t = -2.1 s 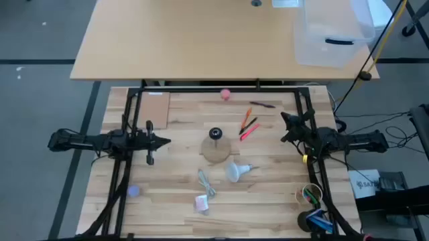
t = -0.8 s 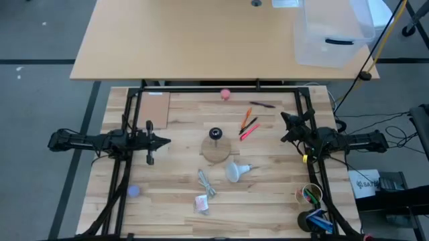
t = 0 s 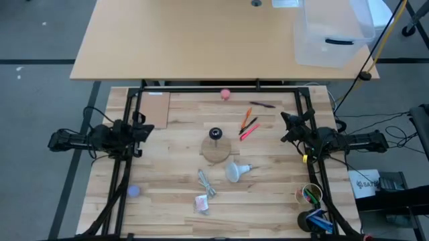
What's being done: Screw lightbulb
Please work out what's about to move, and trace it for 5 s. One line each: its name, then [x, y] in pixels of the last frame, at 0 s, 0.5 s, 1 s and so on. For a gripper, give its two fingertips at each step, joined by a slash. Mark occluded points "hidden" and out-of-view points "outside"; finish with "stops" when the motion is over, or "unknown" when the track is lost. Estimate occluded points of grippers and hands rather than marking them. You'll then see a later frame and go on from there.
robot's left gripper: [155, 128]/[155, 128] [155, 125]/[155, 125] [177, 128]/[177, 129] [189, 135]/[189, 135] [190, 135]/[190, 135] [190, 135]/[190, 135] [197, 138]/[197, 138] [204, 139]/[204, 139] [206, 138]/[206, 142] [209, 141]/[211, 149] [216, 141]/[218, 149]
robot's right gripper: [281, 113]/[281, 113] [281, 113]/[281, 113] [282, 112]/[282, 112] [285, 109]/[285, 109] [288, 105]/[288, 105] [278, 120]/[278, 120] [285, 144]/[285, 144] [271, 122]/[271, 122] [242, 133]/[242, 133] [238, 135]/[238, 135] [239, 138]/[239, 136]

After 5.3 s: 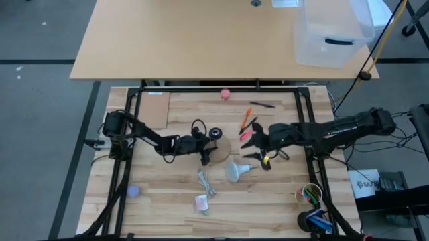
white lightbulb: [238, 171] [238, 171] [238, 172] [236, 171] [234, 170] [232, 169] [224, 148] [218, 131] [218, 126] [217, 121] [217, 121]
robot's left gripper: [215, 138]/[218, 146] [214, 136]/[218, 144] [215, 136]/[218, 144] [215, 137]/[218, 144] [215, 137]/[218, 145] [215, 141]/[217, 149] [201, 130]/[204, 139] [190, 107]/[194, 118] [194, 103]/[196, 109] [205, 110]/[205, 110] [213, 112]/[213, 113]
robot's right gripper: [243, 158]/[241, 149] [245, 168]/[243, 156] [246, 173]/[243, 162] [240, 177]/[237, 165] [238, 173]/[236, 167] [234, 173]/[232, 166] [224, 158]/[222, 150] [215, 134]/[215, 125] [213, 127]/[214, 119] stops

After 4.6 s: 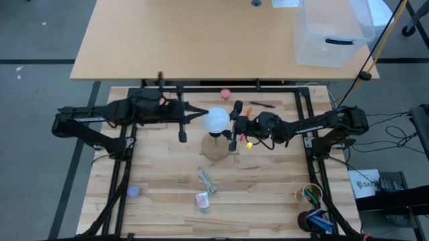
robot's left gripper: [208, 111]/[208, 112] [213, 113]/[213, 113] [214, 115]/[214, 115] [215, 115]/[215, 115] [214, 115]/[214, 115] [217, 116]/[217, 116] [216, 114]/[216, 114] [216, 113]/[216, 113] [216, 117]/[216, 117] stops

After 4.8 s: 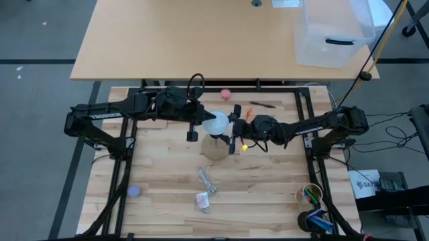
robot's right gripper: [211, 134]/[213, 122] [211, 132]/[214, 119] [214, 134]/[219, 118] [216, 140]/[220, 124] [216, 144]/[220, 127] [217, 144]/[220, 127] [218, 139]/[223, 123] [228, 133]/[231, 123] [231, 122]/[231, 122] [230, 120]/[230, 120] [228, 123]/[228, 123]

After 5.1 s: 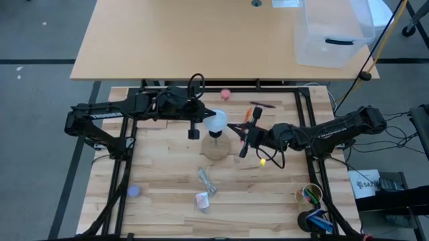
robot's right gripper: [227, 125]/[227, 125] [230, 126]/[230, 126] [231, 113]/[231, 113] [228, 117]/[228, 117] [227, 128]/[227, 128] [229, 130]/[229, 130] [233, 121]/[233, 121] [230, 111]/[230, 111] [228, 118]/[228, 118] [227, 131]/[227, 131] [229, 114]/[229, 114]

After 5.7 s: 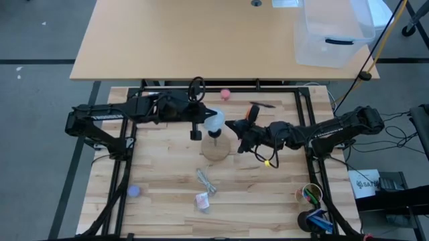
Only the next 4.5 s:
robot's left gripper: [215, 113]/[215, 113] [216, 115]/[216, 115] [218, 112]/[218, 112] [198, 117]/[198, 117] [202, 122]/[202, 122] [204, 115]/[204, 115] [194, 110]/[194, 110] [201, 124]/[201, 124] [201, 120]/[201, 120] [197, 112]/[197, 112]

